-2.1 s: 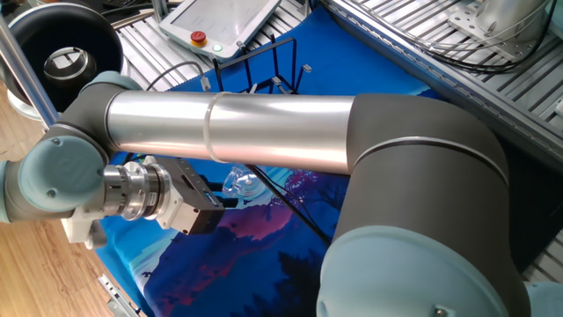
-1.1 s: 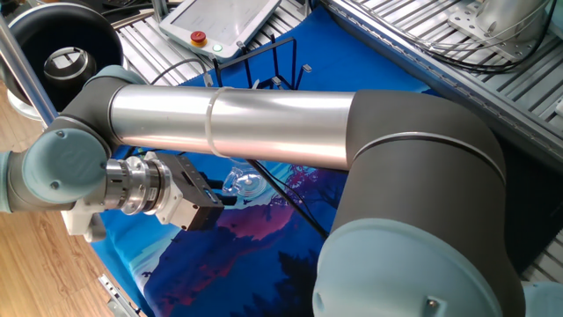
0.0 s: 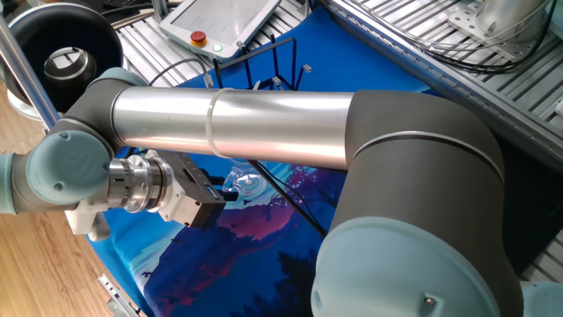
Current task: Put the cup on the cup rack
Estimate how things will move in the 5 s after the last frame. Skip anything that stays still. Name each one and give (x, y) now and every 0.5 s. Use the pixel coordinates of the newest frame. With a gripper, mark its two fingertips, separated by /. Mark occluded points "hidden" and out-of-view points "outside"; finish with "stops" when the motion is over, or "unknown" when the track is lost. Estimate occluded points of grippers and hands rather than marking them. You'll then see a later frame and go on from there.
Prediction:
clear plastic cup: (249, 173) (249, 173) (249, 173) (249, 173) (249, 172) (249, 171) (251, 167) (252, 163) (253, 158) (254, 156) (255, 154)
gripper: (241, 190)/(229, 176) (240, 191)/(229, 177) (241, 191)/(230, 176) (242, 189)/(231, 174) (240, 185)/(234, 178) (240, 186)/(234, 179) (237, 182)/(236, 179) (239, 176)/(237, 173) (240, 169)/(238, 167) (240, 164)/(239, 161) (241, 159)/(239, 157)

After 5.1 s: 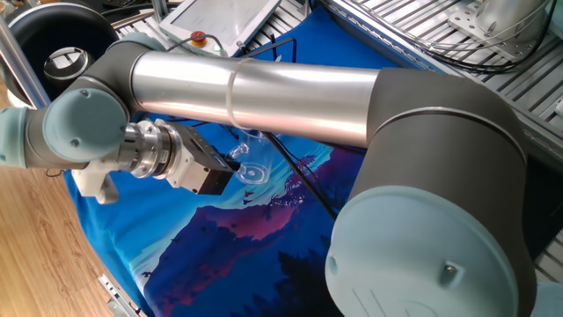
gripper: (241, 158)/(239, 156) (243, 155)/(241, 153) (244, 152)/(242, 150) (245, 149)/(243, 147) (248, 145)/(246, 143) (249, 142)/(247, 140) (252, 140)/(250, 138) (254, 139)/(252, 137) (256, 141)/(254, 139) (256, 147)/(254, 145) (255, 158)/(253, 155)

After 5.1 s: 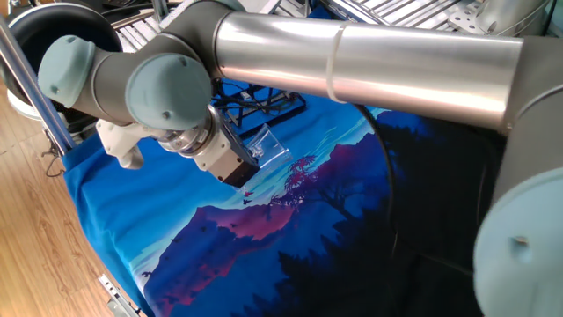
clear plastic cup: (257, 158) (254, 159) (251, 160) (241, 161) (234, 162) (225, 169) (217, 177) (213, 179) (210, 181) (204, 180) (199, 176)
gripper: (254, 160)/(253, 158) (252, 168)/(251, 166) (245, 169)/(243, 166) (240, 164)/(238, 161) (234, 163)/(233, 160) (226, 171)/(224, 168) (217, 178)/(216, 175) (216, 178)/(214, 175) (214, 180)/(212, 177) (205, 187)/(203, 184) (200, 188)/(198, 185)

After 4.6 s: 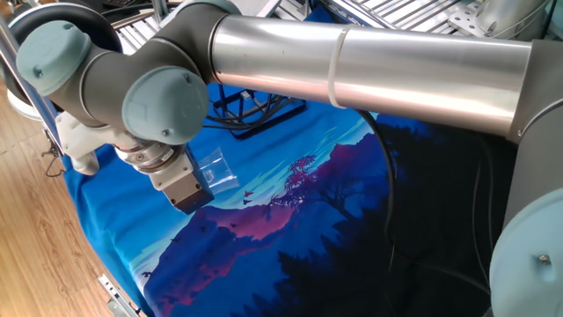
clear plastic cup: (201, 179) (199, 175) (200, 174) (212, 174) (220, 172) (228, 168) (233, 166) (222, 173) (214, 177) (211, 176) (211, 171)
gripper: (203, 188)/(202, 185) (200, 188)/(198, 185) (201, 187)/(199, 184) (212, 179)/(210, 176) (231, 169)/(229, 166) (240, 166)/(238, 163) (235, 169)/(234, 166) (226, 175)/(224, 172) (215, 180)/(214, 176) (215, 176)/(213, 173) (214, 171)/(212, 168)

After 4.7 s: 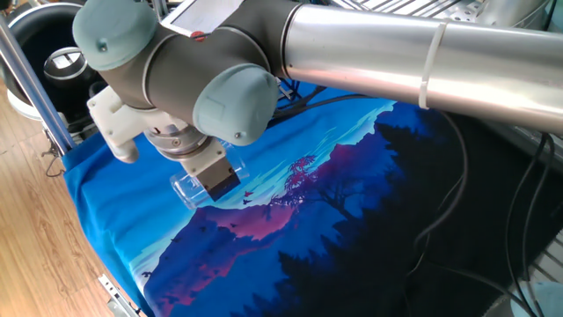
clear plastic cup: (209, 175) (212, 169) (220, 152) (230, 143) (235, 141) (234, 143) (226, 142) (218, 141) (216, 139) (212, 137) (208, 133)
gripper: (214, 175)/(212, 172) (216, 166)/(214, 163) (227, 148)/(225, 145) (240, 134)/(238, 132) (243, 134)/(241, 132) (241, 137)/(238, 135) (229, 134)/(227, 132) (223, 134)/(221, 132) (220, 132)/(218, 130) (216, 130)/(213, 128) (214, 130)/(212, 127)

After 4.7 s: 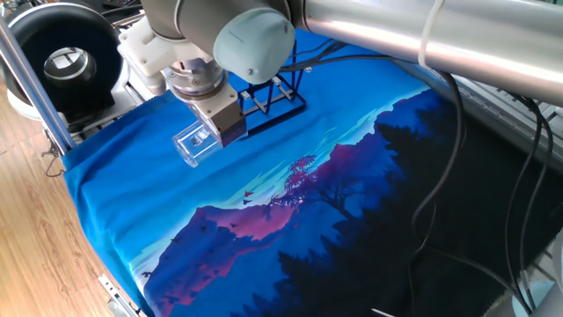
clear plastic cup: (209, 137) (207, 131) (204, 125) (204, 120) (212, 119) (215, 117) (216, 114) (215, 113) (215, 112) stops
gripper: (215, 131)/(213, 128) (213, 128)/(211, 125) (202, 116)/(200, 113) (206, 110)/(204, 107) (215, 108)/(213, 106) (218, 105)/(216, 102) (218, 102)/(216, 100) (219, 100)/(217, 98) (220, 99)/(218, 97) (224, 98)/(221, 95) (228, 97)/(226, 95)

